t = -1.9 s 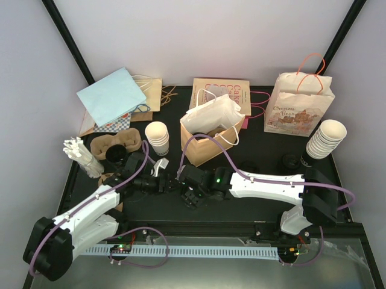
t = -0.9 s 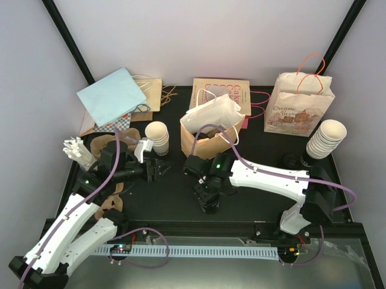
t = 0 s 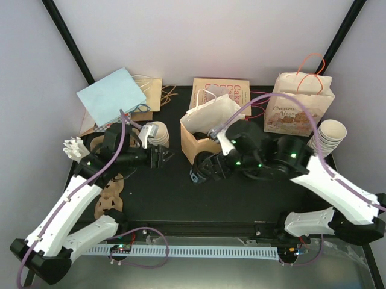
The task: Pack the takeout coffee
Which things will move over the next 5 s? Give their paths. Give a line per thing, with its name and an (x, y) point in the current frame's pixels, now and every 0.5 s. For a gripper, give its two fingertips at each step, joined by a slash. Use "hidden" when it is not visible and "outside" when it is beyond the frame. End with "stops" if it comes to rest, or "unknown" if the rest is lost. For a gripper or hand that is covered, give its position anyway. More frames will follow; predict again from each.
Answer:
brown paper bag with white handles: (211, 131) (211, 131) (211, 131) (211, 131) (209, 146) (197, 179) (200, 192) (201, 189) (195, 175) (202, 173) (210, 173)
black lidded coffee cup: (202, 168) (228, 113) (232, 108) (224, 117) (213, 147) hidden hidden hidden hidden hidden hidden
black lidded coffee cup: (201, 141) (201, 141) (201, 141) (201, 141) (198, 153) (187, 179) (188, 184) (184, 186) (185, 182) (197, 182) (209, 182)
brown pulp cup carrier: (210, 139) (210, 139) (210, 139) (210, 139) hidden (201, 176) (205, 182) (204, 180) (198, 175) (203, 173) (210, 173)
robot's left gripper: (166, 151)/(176, 153) (170, 115)/(185, 119) (185, 101)/(199, 109) (196, 111)/(197, 112) (199, 124)/(199, 124) (185, 152)/(185, 152) (189, 172)/(189, 172) (191, 166)/(191, 166) (181, 155)/(181, 156) (185, 161)/(188, 161) (200, 168)/(213, 168)
robot's right gripper: (201, 167)/(216, 157) (226, 115)/(247, 107) (231, 104)/(252, 100) (218, 116)/(236, 111) (209, 149)/(225, 139) (197, 197)/(209, 180) (192, 214)/(203, 197) (194, 200)/(206, 184) (207, 174)/(223, 163) (205, 144)/(223, 136) (196, 146)/(212, 136)

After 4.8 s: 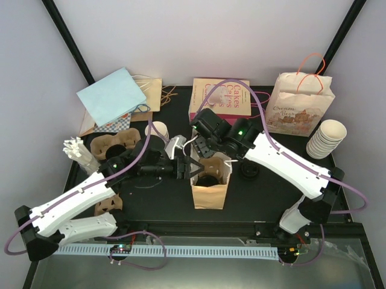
brown paper bag with white handles: (210, 174) (210, 171) (209, 168) (206, 169) (203, 171) (200, 170) (197, 166) (202, 172) (203, 176) (205, 180) (205, 182)
black lidded coffee cup: hidden hidden (209, 153) (207, 162) (204, 169) hidden hidden hidden hidden (204, 184) (202, 184)
black lidded coffee cup: (207, 184) (213, 180) (219, 176) (221, 179) (221, 183) hidden hidden hidden hidden (226, 188) (225, 187)
brown pulp cup carrier: (210, 173) hidden hidden (204, 175) (204, 175) (200, 171) (195, 162) (203, 167) hidden hidden hidden
robot's left gripper: (192, 168)/(203, 168) (210, 166)/(222, 167) (173, 168)/(187, 174) (164, 145)/(181, 152) (174, 142)/(188, 150) (177, 145)/(177, 145) (170, 146)/(170, 146) (176, 160)/(176, 160) (172, 166)/(187, 171) (163, 137)/(180, 141) (182, 140)/(196, 143)
robot's right gripper: (198, 145)/(215, 135) (197, 151)/(212, 140) (202, 154)/(218, 144) (201, 171)/(214, 158) (201, 176)/(214, 163) (198, 177)/(211, 163) (198, 170)/(212, 156) (201, 184)/(214, 169) (196, 197)/(208, 181) (199, 198)/(210, 180) (199, 197)/(207, 178)

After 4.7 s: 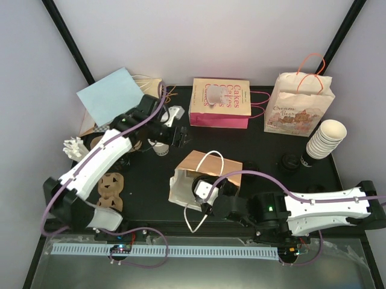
brown paper bag with white handles: (205, 182) (205, 182) (205, 184) (205, 185) (212, 188) (216, 191) (215, 194) (213, 195) stops
robot's left gripper: (178, 137)/(193, 140) (185, 142)/(199, 145) (190, 144)/(203, 147) (196, 148)/(208, 151) (202, 154)/(209, 155) (202, 159)/(207, 160) (203, 160)/(208, 161) (203, 161)/(208, 161) stops
robot's right gripper: (200, 198)/(209, 179) (198, 197)/(205, 178) (199, 201)/(202, 183) (199, 203)/(200, 185) (204, 202)/(203, 185) (205, 200)/(204, 183) (198, 200)/(196, 184) (199, 193)/(198, 178) stops

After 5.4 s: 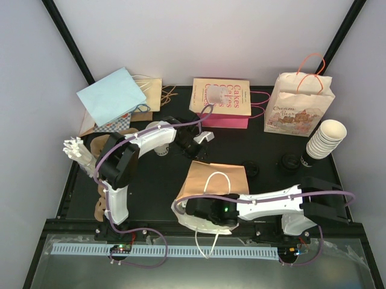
brown paper bag with white handles: (211, 197) (209, 196) (212, 194) (219, 192) (223, 179) (227, 166) (228, 168) (229, 169) (229, 168) (231, 170) (233, 164)
robot's left gripper: (207, 163)/(210, 163) (207, 164)/(210, 164) (207, 162)/(210, 162) (206, 163)/(210, 164) (188, 146)/(199, 147) (180, 145)/(192, 147) (177, 144)/(188, 147) (177, 148)/(189, 151) (177, 149)/(189, 152) (177, 149)/(188, 152) (172, 148)/(185, 151)
robot's right gripper: (201, 193)/(199, 178) (201, 191)/(199, 176) (203, 187)/(203, 172) (207, 189)/(208, 172) (211, 179)/(216, 162) (214, 172)/(222, 158) (210, 171)/(221, 159) (210, 170)/(222, 161) (209, 168)/(222, 160) (210, 167)/(229, 155) (210, 154)/(231, 142)

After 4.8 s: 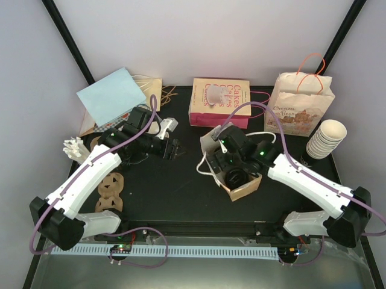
white paper-wrapped straw: (85, 157) (85, 157) (85, 157) hidden hidden hidden (85, 157) (85, 157) (85, 157) (84, 153) (81, 143)
white paper-wrapped straw: (83, 158) (83, 158) (83, 158) hidden hidden hidden (83, 158) (83, 158) (83, 158) (83, 155) (80, 149)
robot's left gripper: (175, 150)/(187, 152) (163, 146)/(178, 149) (145, 148)/(163, 151) (135, 150)/(155, 152) (126, 151)/(146, 152) (101, 146)/(109, 143) (74, 131)/(83, 125) (71, 138)/(81, 133) (78, 143)/(83, 140) (77, 140)/(77, 140) (74, 132)/(74, 132)
robot's right gripper: (210, 160)/(230, 148) (211, 150)/(233, 138) (218, 140)/(243, 129) (221, 129)/(246, 119) (222, 133)/(246, 123) (232, 129)/(257, 119) (239, 141)/(262, 131) (235, 145)/(257, 135) (234, 144)/(256, 134) (232, 143)/(255, 133) (231, 144)/(253, 134)

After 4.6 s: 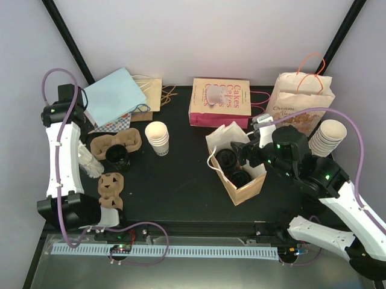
white paper-wrapped straw: (83, 152) (80, 140) (79, 125) (93, 108) (135, 97) (182, 109) (206, 133) (229, 157) (229, 156) (225, 170) (221, 167)
white paper-wrapped straw: (83, 154) (79, 147) (75, 145) (72, 150) (72, 150) hidden (72, 150) stops
robot's left gripper: (74, 136)/(74, 136) (71, 128)/(71, 128) (54, 116)/(54, 116) (71, 108)/(71, 108) (108, 101)/(108, 101) (148, 104)/(148, 104) (176, 127)/(176, 127) (206, 141)/(206, 141) (215, 142)/(215, 142) (214, 134)/(229, 157) (123, 103)/(150, 104)
robot's right gripper: (232, 143)/(255, 133) (230, 144)/(253, 134) (228, 145)/(250, 134) (228, 145)/(250, 134) (234, 143)/(257, 133) (253, 132)/(282, 127) (272, 129)/(303, 129) (274, 130)/(306, 130) (273, 133)/(305, 133) (271, 134)/(303, 134) (269, 134)/(300, 133)

